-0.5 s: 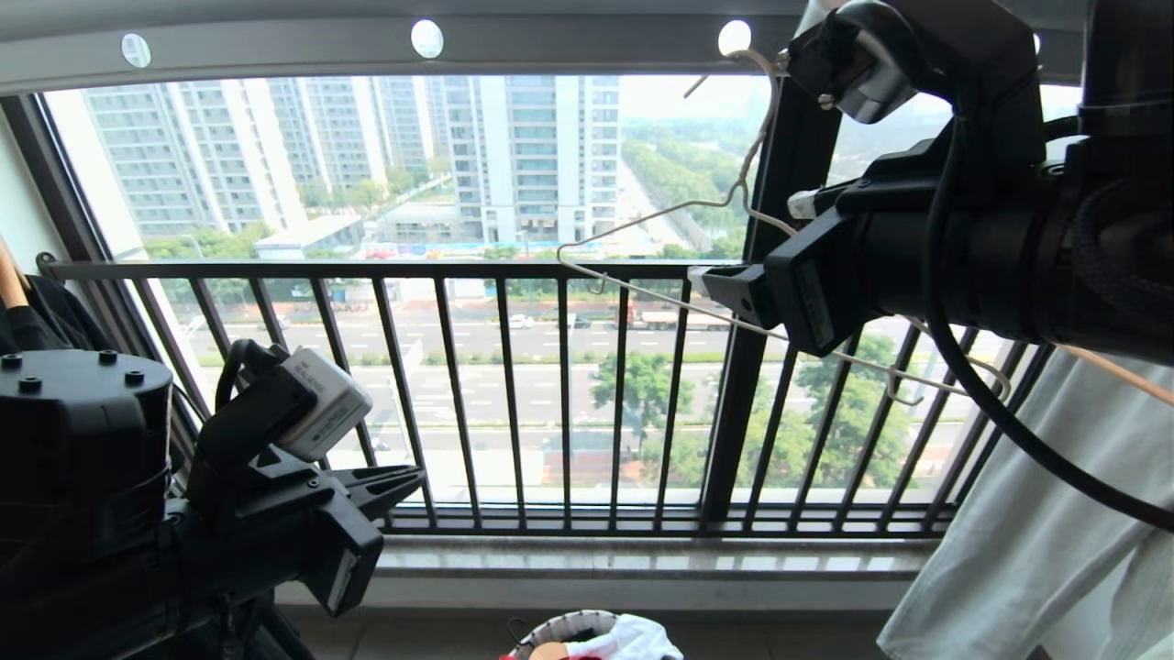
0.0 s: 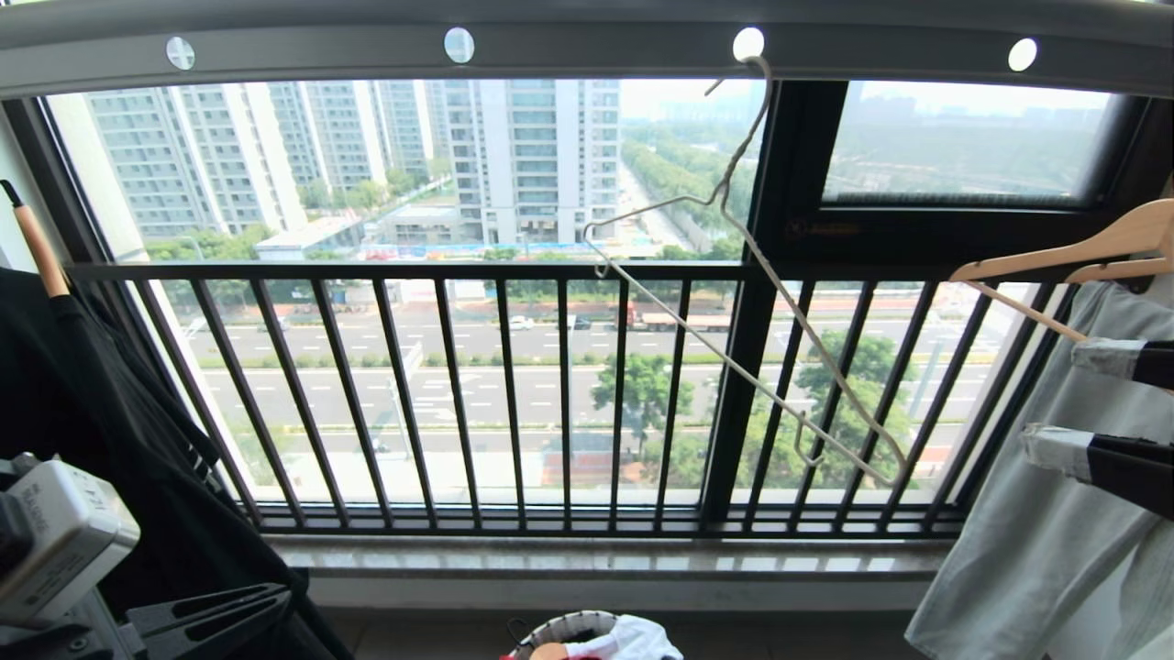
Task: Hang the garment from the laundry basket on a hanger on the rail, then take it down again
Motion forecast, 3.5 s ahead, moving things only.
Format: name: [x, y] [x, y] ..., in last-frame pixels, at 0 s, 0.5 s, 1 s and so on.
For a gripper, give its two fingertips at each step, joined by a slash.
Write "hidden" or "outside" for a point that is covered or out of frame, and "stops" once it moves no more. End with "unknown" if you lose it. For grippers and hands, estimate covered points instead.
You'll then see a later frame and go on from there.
thin metal wire hanger: [743, 293] [698, 293] [654, 293] [658, 288] [670, 282] [682, 283] [694, 288] [704, 284]
robot's left gripper: [290, 584]/[293, 588] [55, 592]/[61, 594] outside outside outside stops
robot's right gripper: [1017, 436]/[1067, 360] outside outside outside outside outside stops

